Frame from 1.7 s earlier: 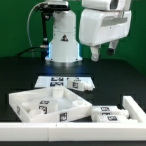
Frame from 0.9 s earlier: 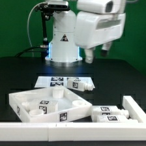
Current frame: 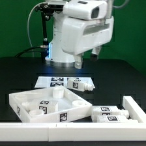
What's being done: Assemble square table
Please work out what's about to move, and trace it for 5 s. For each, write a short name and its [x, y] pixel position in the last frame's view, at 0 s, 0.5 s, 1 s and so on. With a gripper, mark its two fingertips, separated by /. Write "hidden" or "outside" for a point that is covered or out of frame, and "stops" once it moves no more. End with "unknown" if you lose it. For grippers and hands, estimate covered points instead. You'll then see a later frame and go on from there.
white table leg: [109, 113] [109, 113] [109, 113] [109, 113] [109, 113] [109, 113] [109, 113] [112, 113] [113, 104] [112, 92] [112, 82]
gripper: [80, 66]/[92, 61] [88, 69]/[99, 62] [97, 88]/[103, 80] [100, 91]/[103, 83] [98, 99]/[104, 91] [93, 106]/[102, 97] [90, 115]/[100, 105] [94, 116]/[101, 109] [96, 105]/[100, 101] [94, 86]/[98, 83] [97, 82]/[96, 79]

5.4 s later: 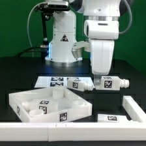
white table leg: [111, 83] [104, 84] [115, 85] [114, 90] [113, 91] stops
gripper: [97, 83]/[96, 80] [92, 85]/[90, 82] [104, 86]/[103, 84] [103, 88]/[101, 86] [102, 84]/[99, 77] [108, 79]/[107, 72] [119, 98]/[118, 87] [116, 105]/[115, 93] [113, 114]/[112, 100] [111, 118]/[111, 104] [114, 116]/[114, 104]

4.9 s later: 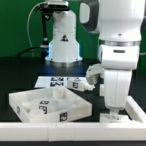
white table leg: [118, 121] [115, 117] [115, 117] [115, 117] [115, 114] [99, 93] [75, 78] [41, 75] [30, 78] [24, 81] [23, 86]
gripper: [114, 117]/[114, 105] [112, 111]/[113, 101] [112, 110]/[113, 99] [105, 119]/[108, 107] [104, 113]/[106, 107] [88, 82]/[88, 79] [72, 79]/[73, 77] [37, 73]/[36, 70] [25, 75]/[23, 72] [18, 80]/[16, 76] [16, 86]/[14, 83]

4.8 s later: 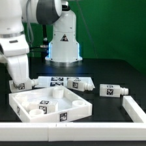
white square tabletop: [49, 106] [49, 106] [49, 106] [49, 106] [49, 106] [49, 106] [49, 106] [49, 106] [50, 106] [61, 106] [75, 107]
white table leg: [41, 107] [41, 107] [41, 107] [41, 107] [41, 107] [41, 107] [41, 107] [41, 107] [42, 107] [53, 107] [66, 108]
gripper: [16, 86]/[14, 82] [16, 87]/[13, 81] [15, 82]/[21, 73] [16, 84]/[23, 75] [7, 88]/[26, 78] [6, 91]/[26, 82] [8, 102]/[32, 93] [6, 110]/[30, 102] [11, 110]/[26, 105] [23, 109]/[25, 108] [46, 110]/[49, 110]

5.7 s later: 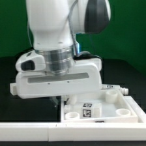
white square tabletop: [96, 109] [100, 111] [100, 111] [100, 111] [100, 111] [100, 111] [100, 111] [100, 111] [97, 111] stops
white table leg: [84, 110] [90, 112] [90, 112] [90, 112] [90, 112] [90, 112] [90, 112] [91, 112] [90, 108] [82, 97] [75, 86]
gripper: [61, 109]/[63, 109] [65, 110]/[68, 110] [58, 109]/[76, 110] [64, 101]/[90, 97] [83, 101]/[106, 96] [92, 102]/[112, 95] [100, 114]/[115, 105] [87, 117]/[102, 108] [94, 114]/[101, 110] [89, 92]/[97, 90] [73, 87]/[83, 85]

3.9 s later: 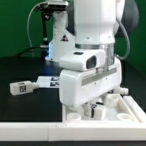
white table leg: [92, 111] [84, 99] [76, 88] [67, 82] [57, 79] [52, 81] [52, 85] [54, 86] stops
gripper: [90, 116]/[99, 110] [96, 97]/[104, 95] [73, 87]/[83, 85] [54, 80]/[65, 78] [54, 79]/[64, 78] [45, 84]/[54, 84] [44, 87]/[53, 87] [49, 88]/[58, 88] [49, 81]/[67, 80] [63, 73]/[85, 73] [84, 76]/[100, 81]

